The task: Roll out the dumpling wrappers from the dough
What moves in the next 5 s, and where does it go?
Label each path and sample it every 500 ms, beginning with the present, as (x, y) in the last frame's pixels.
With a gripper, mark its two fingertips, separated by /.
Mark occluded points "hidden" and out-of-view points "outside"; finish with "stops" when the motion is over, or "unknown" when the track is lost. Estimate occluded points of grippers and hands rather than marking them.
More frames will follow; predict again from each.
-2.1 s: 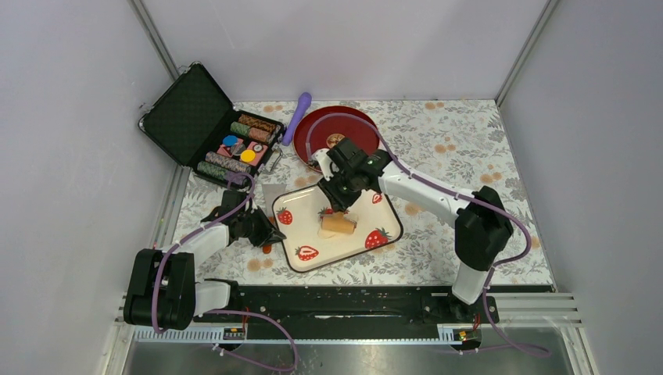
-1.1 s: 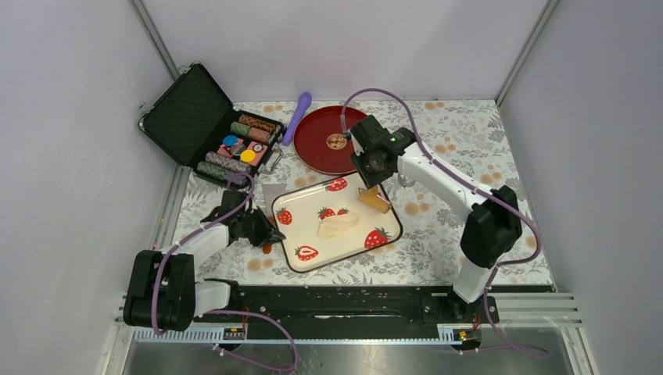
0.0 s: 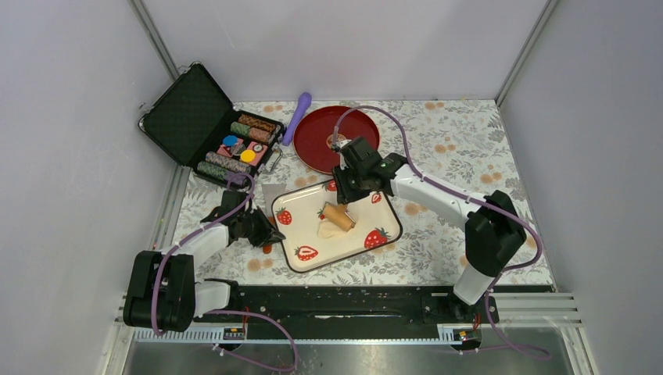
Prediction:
wooden dough roller: (339, 213) (338, 215) (335, 220) (336, 218) (341, 212) (345, 206) (348, 211) (353, 213) (366, 211) (365, 212) (347, 213)
robot's right gripper: (339, 200)/(347, 197) (338, 201)/(345, 198) (334, 205)/(340, 201) (330, 224)/(335, 221) (344, 215)/(350, 212) (349, 188)/(357, 187) (350, 196)/(358, 197) (356, 198)/(365, 198) (367, 196)/(376, 197) (371, 196)/(379, 196) (341, 197)/(350, 195)

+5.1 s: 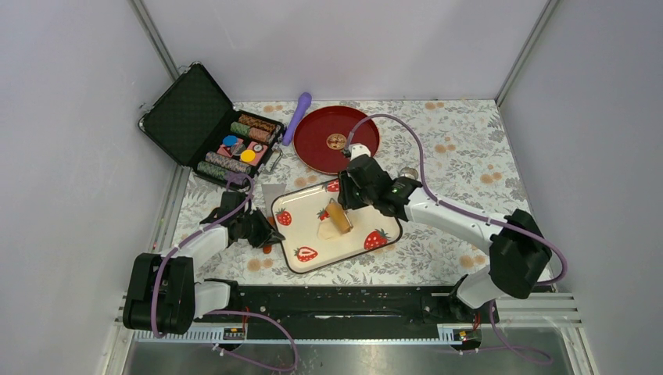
wooden dough roller: (342, 213) (343, 216) (344, 217) (341, 218) (337, 219) (334, 221) (332, 223) (345, 225) (381, 209) (408, 203) (417, 205)
robot's right gripper: (340, 199)/(348, 197) (342, 203)/(350, 201) (345, 201)/(353, 201) (345, 203)/(352, 202) (340, 204)/(347, 204) (337, 205)/(344, 205) (336, 208)/(343, 207) (345, 211)/(352, 210) (398, 172)/(405, 175) (423, 190)/(430, 195) (425, 190)/(442, 204)

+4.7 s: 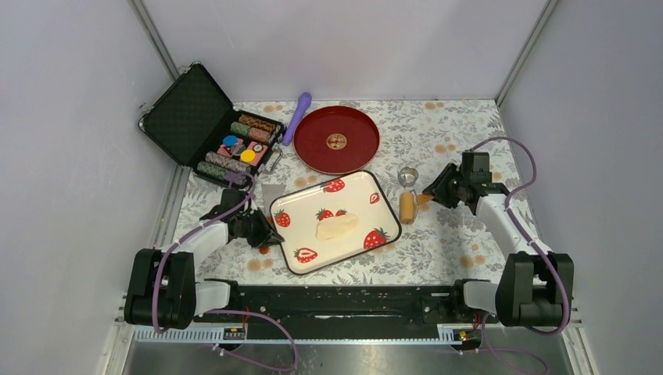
wooden dough roller: (414, 205) (419, 205) (422, 205) (426, 204) stops
strawberry-patterned tray: (335, 223) (336, 223) (340, 223) (348, 225) stops
pale dough: (337, 227) (337, 227) (341, 227) (348, 230) stops
metal ring cutter: (407, 177) (407, 177) (407, 177) (407, 177) (407, 177) (407, 177) (409, 175) (389, 187) (367, 213) (349, 227) (345, 230)
robot's left gripper: (281, 241)/(282, 240) (282, 241)/(283, 240) (285, 241)/(286, 240) (290, 235)/(292, 235) stops
robot's right gripper: (425, 191)/(431, 196) (430, 194)/(451, 210) (438, 168)/(463, 182) (418, 166)/(433, 174) (414, 174)/(422, 178) (416, 179)/(419, 180) (418, 178)/(418, 178) (411, 167)/(411, 167) (376, 218)/(376, 218) (357, 224)/(357, 224) (352, 223)/(352, 223)

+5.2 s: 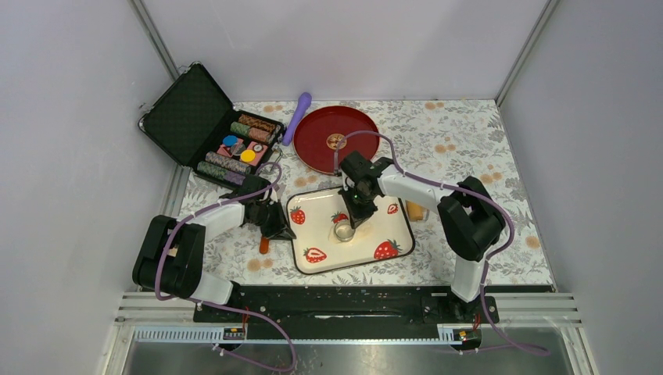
robot's left gripper: (293, 237)/(294, 237) (293, 237)/(294, 237) (293, 238)/(294, 237) (283, 226)/(299, 219) (315, 226)/(327, 222) (329, 227)/(337, 224) (332, 233)/(336, 231) stops
robot's right gripper: (353, 226)/(353, 226) (354, 227)/(354, 227) (354, 227)/(355, 227) (348, 221)/(364, 216) (360, 215)/(370, 217) (353, 222)/(359, 224) (354, 228)/(358, 229) stops

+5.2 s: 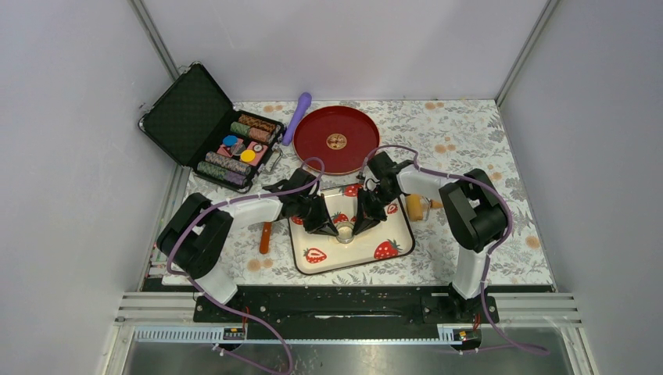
robot's left gripper: (336, 236)/(336, 236) (336, 237)/(336, 237) (336, 238)/(337, 237) (336, 236)/(337, 236) (333, 236)/(337, 235) (324, 231)/(338, 228) (328, 213)/(342, 207) (329, 229)/(340, 224) (332, 234)/(338, 232) stops

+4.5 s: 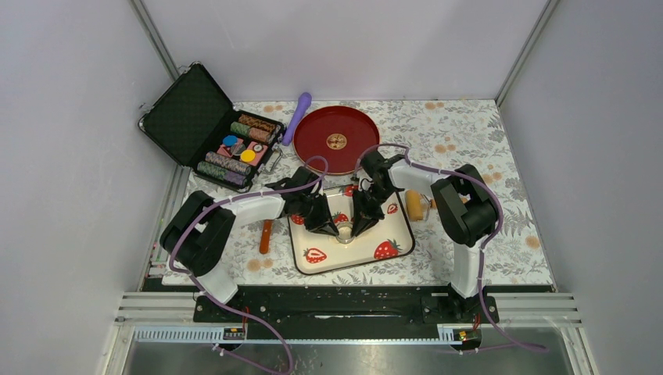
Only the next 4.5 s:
robot's left gripper: (336, 234)/(337, 233) (336, 234)/(337, 234) (331, 230)/(341, 227) (333, 212)/(346, 207) (306, 221)/(316, 213) (297, 228)/(308, 221) (295, 233)/(306, 225) (292, 238)/(303, 231) (285, 245)/(293, 240) (292, 247)/(295, 245)
robot's right gripper: (354, 234)/(355, 234) (354, 235)/(355, 235) (354, 232)/(358, 233) (349, 217)/(362, 219) (371, 218)/(384, 223) (370, 226)/(379, 229) (363, 227)/(367, 228) (358, 218)/(360, 219) (365, 225)/(372, 227) (361, 230)/(369, 232)

